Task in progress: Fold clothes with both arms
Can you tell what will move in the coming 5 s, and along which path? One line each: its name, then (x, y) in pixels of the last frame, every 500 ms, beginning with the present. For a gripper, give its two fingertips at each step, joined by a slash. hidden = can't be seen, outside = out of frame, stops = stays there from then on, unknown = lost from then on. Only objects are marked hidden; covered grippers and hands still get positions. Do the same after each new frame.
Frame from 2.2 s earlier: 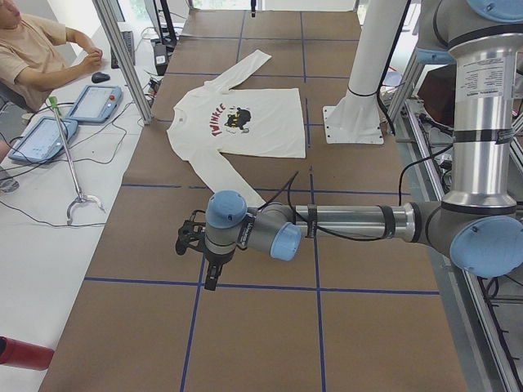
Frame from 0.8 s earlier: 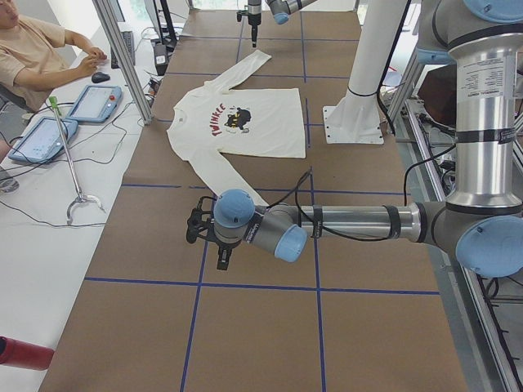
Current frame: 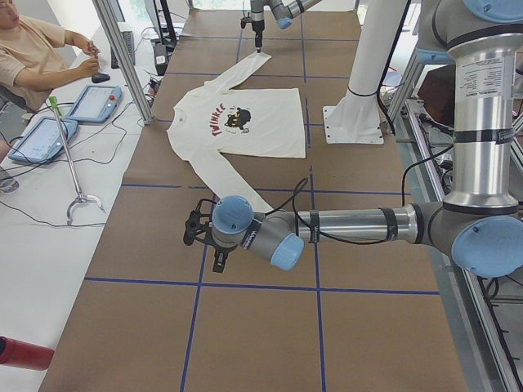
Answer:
robot's left gripper: (219, 263)/(226, 235) (218, 262)/(225, 234) (218, 262)/(226, 234) (217, 261)/(225, 233) (218, 261)/(225, 233) (218, 261)/(226, 233) (215, 258)/(224, 230) (208, 237)/(216, 213) (221, 223)/(223, 202) (242, 225)/(242, 206) (253, 232)/(253, 215)
robot's right gripper: (259, 53)/(261, 47) (259, 52)/(260, 51) (252, 53)/(252, 53) (235, 72)/(235, 72) (214, 96)/(214, 95) (212, 121)/(212, 121) (210, 132)/(215, 130) (216, 115)/(226, 113) (231, 77)/(238, 75) (235, 70)/(242, 67) (236, 71)/(243, 68)

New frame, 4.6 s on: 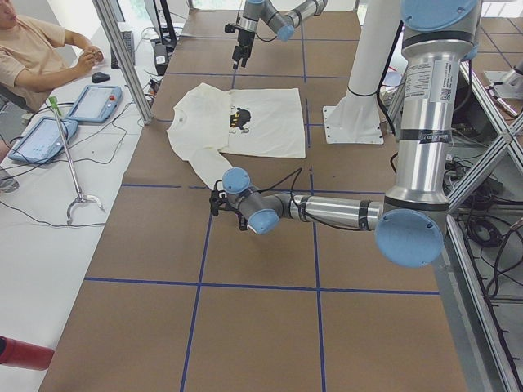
cream long-sleeved printed shirt: (231, 133) (231, 133) (231, 133) (231, 133) (231, 132) (232, 128) (233, 124) stops
robot's left gripper: (244, 226)/(244, 207) (254, 233)/(254, 216) (259, 234)/(259, 219) (259, 225)/(259, 225) (260, 205)/(260, 205) (235, 149)/(235, 149) (214, 97)/(214, 97) (224, 72)/(224, 72) (227, 72)/(226, 62) (243, 85)/(241, 67) (251, 110)/(251, 92)
robot's right gripper: (235, 70)/(243, 67) (236, 71)/(244, 68) (236, 71)/(243, 68) (236, 71)/(244, 68) (236, 70)/(243, 68) (236, 66)/(243, 63) (238, 54)/(245, 51) (238, 44)/(244, 40) (238, 43)/(245, 39) (246, 60)/(254, 56) (272, 83)/(280, 80)

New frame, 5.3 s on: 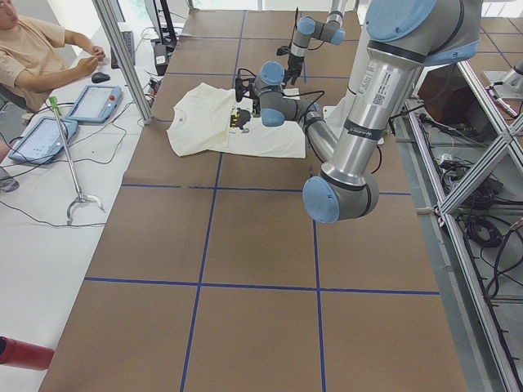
robot's left gripper: (253, 113)/(252, 95) (254, 114)/(253, 96) (254, 114)/(253, 96) (254, 113)/(253, 95) (254, 113)/(252, 95) (254, 114)/(253, 96) (254, 115)/(253, 97) (255, 114)/(253, 96) (265, 119)/(261, 101) (295, 137)/(289, 121) (306, 153)/(299, 140)
robot's right gripper: (282, 88)/(291, 85) (292, 90)/(300, 86) (296, 91)/(303, 86) (296, 91)/(303, 87) (296, 92)/(303, 87) (297, 92)/(302, 88) (298, 91)/(301, 90) (299, 90)/(299, 90) stops

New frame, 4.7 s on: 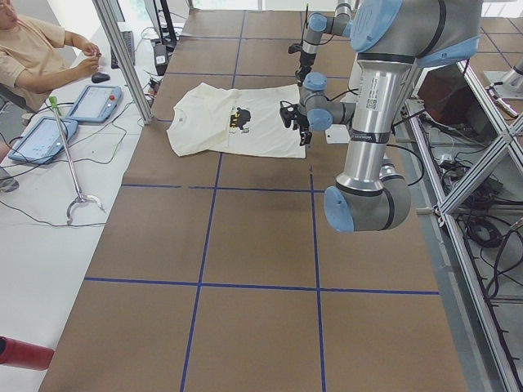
robot's left gripper: (300, 144)/(295, 130) (307, 157)/(300, 144) (306, 159)/(301, 150) (306, 159)/(302, 152) (305, 158)/(303, 154) (304, 155)/(304, 155) (304, 145)/(304, 144) (310, 136)/(310, 136) (313, 127)/(313, 127) (281, 116)/(281, 116) (242, 115)/(242, 115)
robot's right gripper: (299, 86)/(299, 86) (300, 86)/(300, 86) (300, 86)/(300, 86) (300, 86)/(300, 86) (300, 86)/(300, 86) (300, 86)/(300, 86) (299, 84)/(299, 84) (308, 78)/(308, 78) (311, 68)/(311, 68) (287, 67)/(287, 67) (249, 71)/(249, 71)

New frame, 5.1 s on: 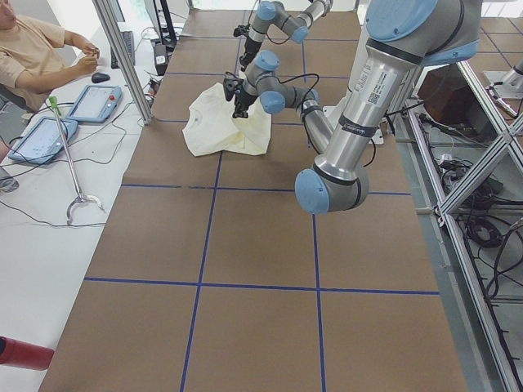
cream long-sleeved printed shirt: (227, 118) (223, 119) (221, 120) (221, 121) (221, 121) (221, 121) (221, 121) (221, 121) (227, 118) (240, 114) (251, 111)
robot's left gripper: (233, 118)/(233, 118) (205, 131)/(205, 131) (194, 137)/(194, 137) (192, 140)/(192, 139) (189, 139)/(188, 134) (196, 132)/(195, 126) (198, 130)/(197, 124) (198, 130)/(197, 124) (198, 130)/(198, 124) (199, 128)/(198, 122) (201, 121)/(201, 112)
robot's right gripper: (241, 71)/(241, 71) (219, 69)/(219, 69) (213, 74)/(213, 74) (211, 78)/(211, 78) (210, 80)/(213, 77) (238, 85)/(242, 82) (247, 86)/(254, 82) (251, 89)/(257, 85) (256, 87)/(256, 87) (268, 79)/(268, 79) (310, 80)/(310, 80)

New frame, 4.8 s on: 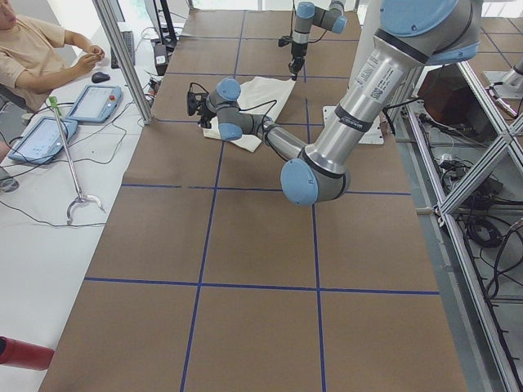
cream long-sleeved printed shirt: (248, 111) (258, 110) (267, 109) (276, 108) (276, 108) (276, 108) (271, 111) (264, 116) (256, 120) (247, 124) (246, 125)
robot's left gripper: (200, 123)/(199, 115) (209, 120)/(208, 106) (234, 124)/(229, 109) (264, 137)/(257, 125) (276, 143)/(270, 134) (273, 145)/(270, 140) (262, 145)/(261, 145) (231, 140)/(230, 140) (198, 136)/(198, 135) (205, 137)/(203, 129) (210, 138)/(208, 128)
robot's right gripper: (295, 80)/(295, 80) (332, 84)/(334, 82) (314, 82)/(320, 76) (272, 77)/(281, 73) (259, 75)/(268, 70) (259, 75)/(267, 70) (259, 76)/(267, 71) (259, 78)/(267, 73) (261, 81)/(269, 76) (269, 89)/(277, 84) (281, 104)/(290, 99)

